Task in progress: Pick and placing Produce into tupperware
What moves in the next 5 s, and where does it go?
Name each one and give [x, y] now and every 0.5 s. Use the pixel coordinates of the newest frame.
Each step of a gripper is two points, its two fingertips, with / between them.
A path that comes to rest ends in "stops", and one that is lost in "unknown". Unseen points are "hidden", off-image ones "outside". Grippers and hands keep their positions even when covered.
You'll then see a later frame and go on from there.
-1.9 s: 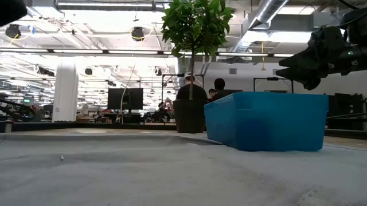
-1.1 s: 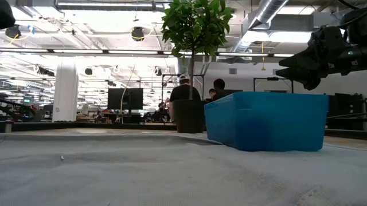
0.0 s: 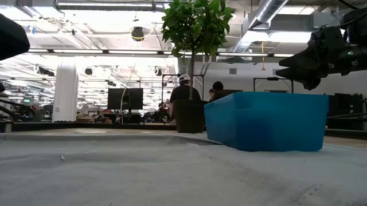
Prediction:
small red fruit: hidden [40, 66] hidden hidden hidden [140, 48] [148, 75] [189, 57] [231, 78] hidden hidden
robot's left gripper: outside outside outside outside outside [138, 49]/[138, 49] [144, 81]/[144, 81] [178, 60]/[178, 60] [236, 69]/[236, 69] [238, 101]/[242, 94] [248, 12]/outside

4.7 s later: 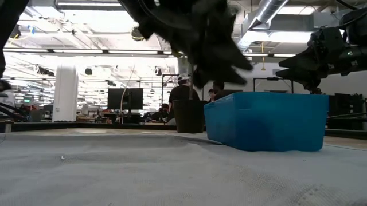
robot's left gripper: [246, 84]/[251, 72] outside outside [89, 6]/outside [87, 12]/outside [97, 33]/[88, 25] [97, 36]/[87, 28] [98, 43]/[88, 35] [101, 71]/[98, 66] [102, 72]/[99, 69] [102, 72]/[99, 69]
robot's right gripper: [280, 65]/[277, 74] [280, 65]/[277, 74] [280, 63]/[278, 75] outside/[312, 15] [324, 4]/[302, 18] [304, 18]/[291, 27] [305, 30]/[291, 38] [286, 51]/[280, 57] [286, 52]/[280, 59] [293, 44]/[283, 52] [305, 36]/[289, 46]

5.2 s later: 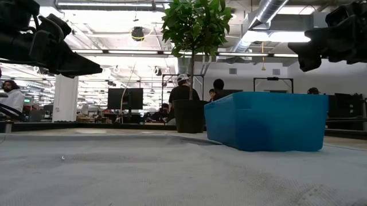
robot's left gripper: [102, 72]/[99, 69] [102, 72]/[99, 69] [102, 72]/[99, 69] [102, 72]/[99, 69] [101, 64]/[97, 59] [93, 46]/[82, 40] stops
robot's right gripper: [305, 36]/[289, 46] [288, 49]/[282, 57] [291, 50]/[283, 56] stops

